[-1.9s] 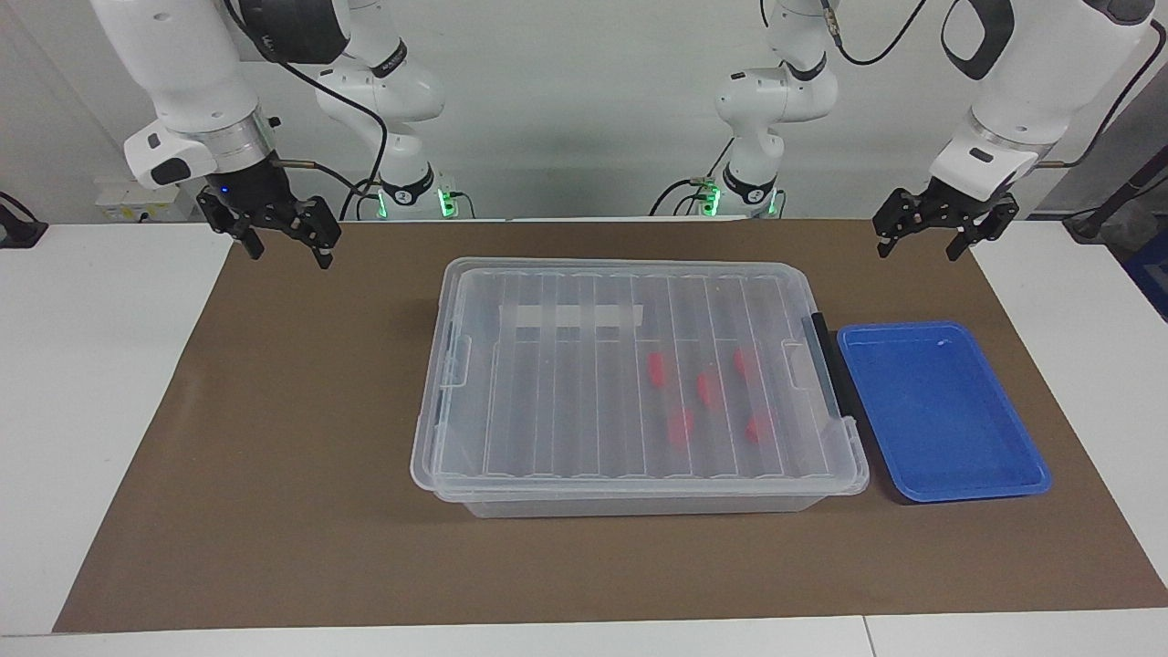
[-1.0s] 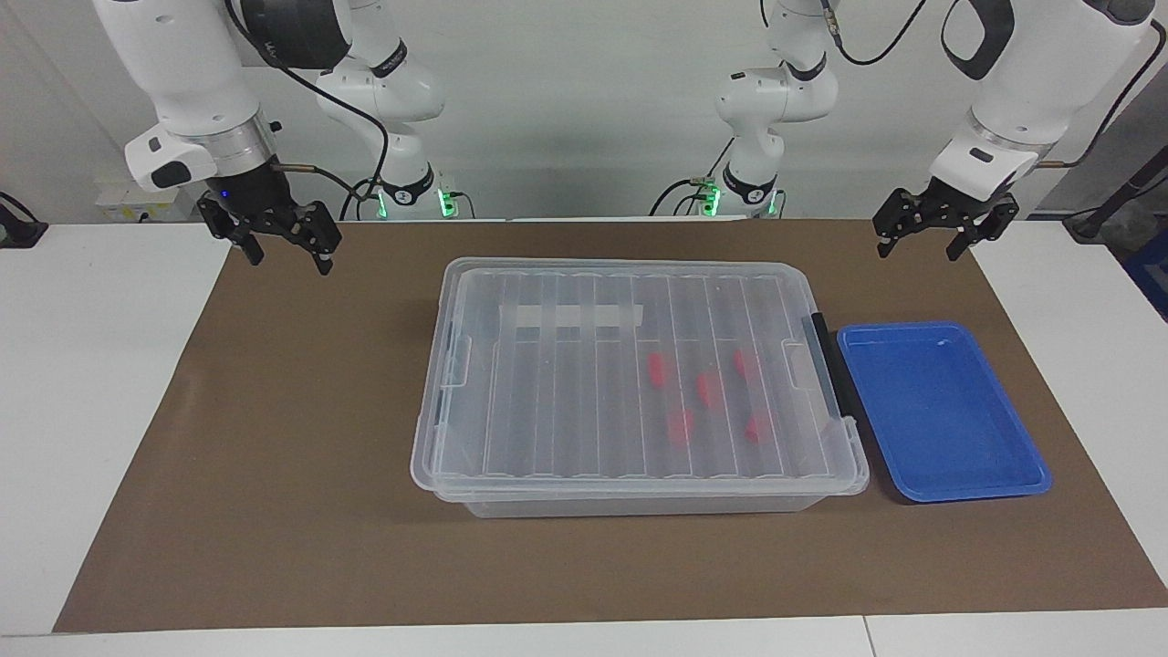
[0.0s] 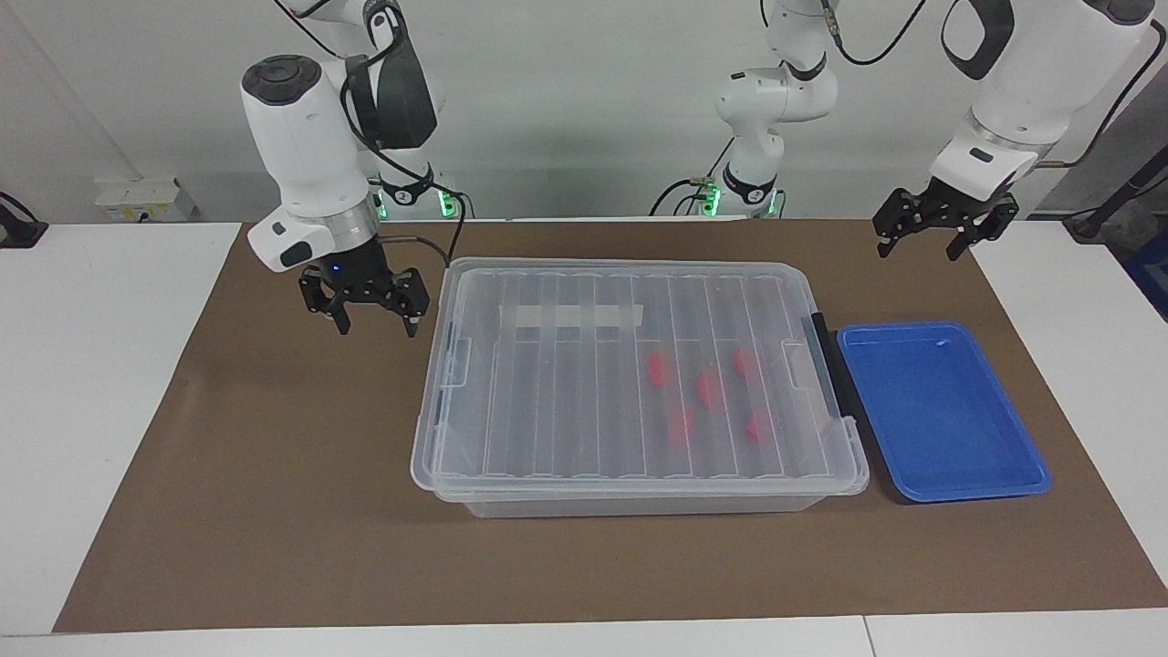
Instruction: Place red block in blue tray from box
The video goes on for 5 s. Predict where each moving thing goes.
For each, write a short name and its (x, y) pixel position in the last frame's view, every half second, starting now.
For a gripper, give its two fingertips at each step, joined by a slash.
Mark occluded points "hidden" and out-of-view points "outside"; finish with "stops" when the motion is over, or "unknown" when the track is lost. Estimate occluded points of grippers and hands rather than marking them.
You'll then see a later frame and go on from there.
clear plastic box lid: (633, 372) (633, 372) (633, 372) (630, 372) (603, 372) (536, 372) (505, 372) (492, 372) (480, 372) stops
robot's left gripper: (887, 253)/(951, 255) (887, 253)/(951, 255) (886, 253)/(951, 255) (879, 253)/(944, 256) (841, 256)/(908, 260) (745, 280)/(806, 277) (736, 369)/(793, 364) (736, 389)/(789, 384) (714, 391)/(761, 384) (684, 386)/(729, 377) (683, 389)/(726, 380)
robot's right gripper: (355, 334)/(416, 337) (391, 356)/(449, 359) (392, 357)/(449, 360) (385, 359)/(441, 361) (350, 363)/(408, 360) (293, 371)/(353, 357) (264, 375)/(323, 352) (252, 376)/(311, 350) (244, 376)/(302, 348) (243, 340)/(307, 322) (267, 299)/(331, 297)

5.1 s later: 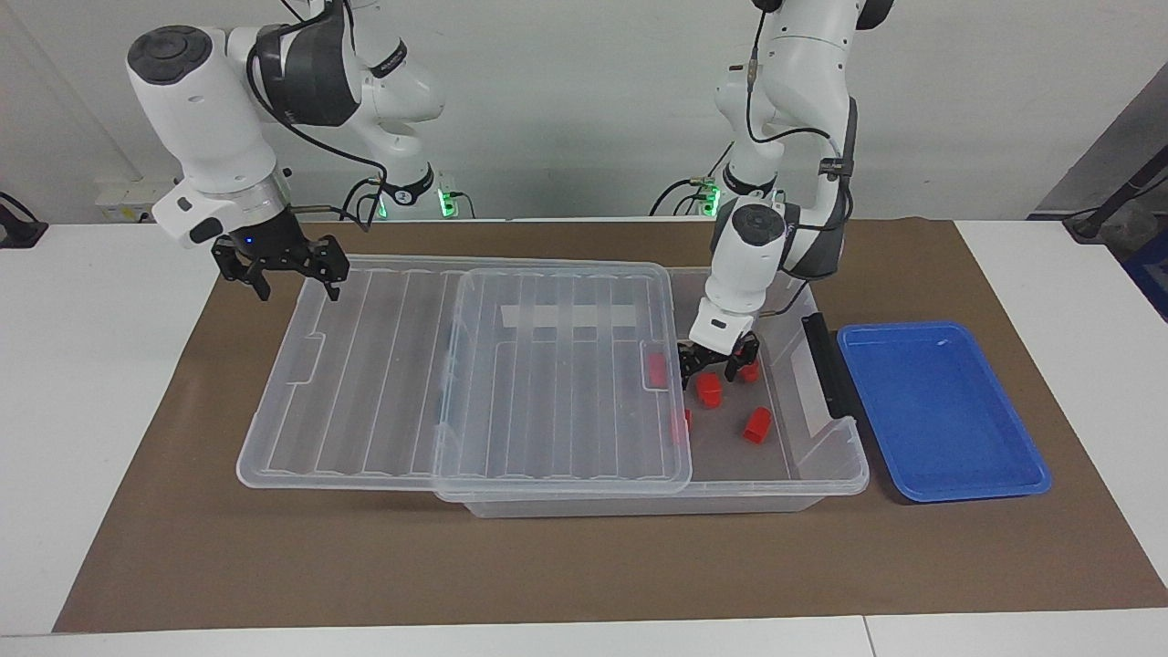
red block: (708, 389) (708, 389) (709, 390) (748, 372) (838, 347) (943, 367) (934, 384) (931, 397) (929, 407) stops
robot's left gripper: (683, 389)/(726, 381) (687, 393)/(719, 386) (697, 393)/(714, 391) (735, 372)/(754, 368) (814, 339)/(836, 336) (937, 358)/(960, 360) (919, 381)/(940, 383) (918, 396)/(937, 396) (916, 404)/(934, 404) stops
robot's right gripper: (268, 296)/(333, 296) (261, 268)/(328, 271) (255, 247)/(323, 250) (256, 247)/(323, 252) (256, 244)/(322, 249) (255, 245)/(321, 250) (245, 248)/(311, 255) (222, 293)/(258, 298) (230, 346)/(230, 346) (245, 368)/(245, 368) (278, 368)/(278, 368)

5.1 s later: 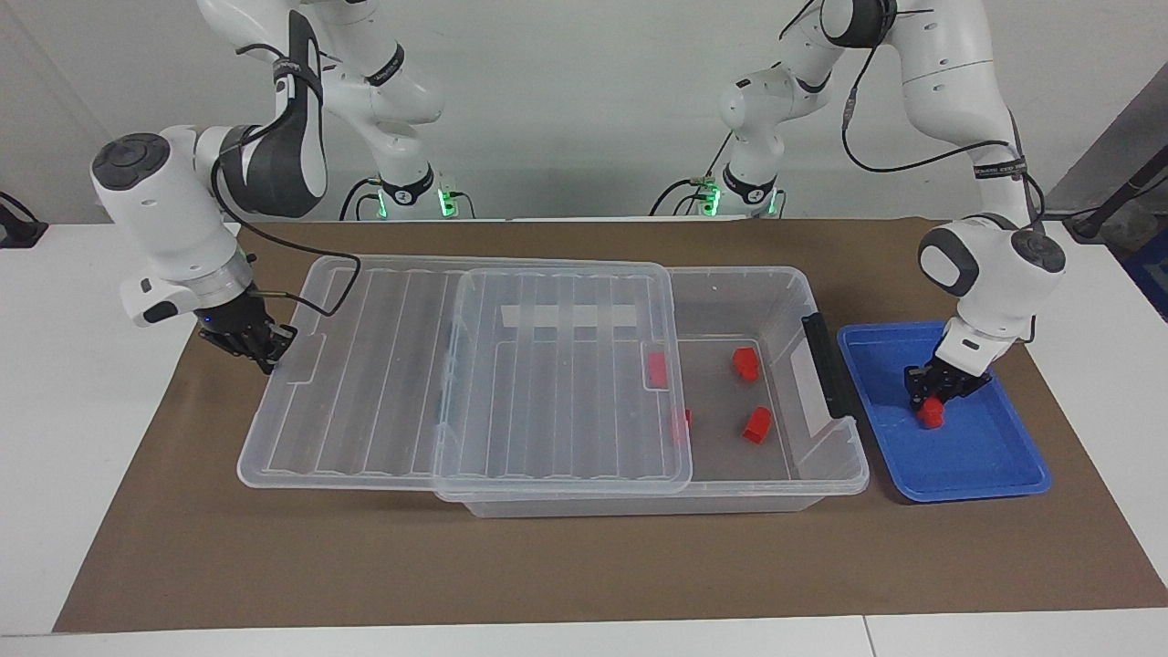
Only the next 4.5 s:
clear plastic box lid: (474, 372) (546, 372) (587, 372) (617, 372) (632, 372) stops
robot's left gripper: (915, 409)/(939, 409) (920, 405)/(948, 405) (939, 376)/(970, 377) (898, 332)/(929, 331) (840, 292)/(872, 290) (826, 232)/(883, 230) (868, 233)/(929, 228) (876, 234)/(937, 228) (863, 239)/(926, 236) (861, 239)/(924, 236)
robot's right gripper: (286, 368)/(287, 368) (356, 366)/(357, 366) (387, 362)/(387, 362) (413, 356)/(414, 356) (428, 353)/(429, 352) (401, 353)/(417, 352) (295, 310)/(353, 316) (280, 272)/(341, 278) (267, 253)/(331, 260) (270, 255)/(335, 261)

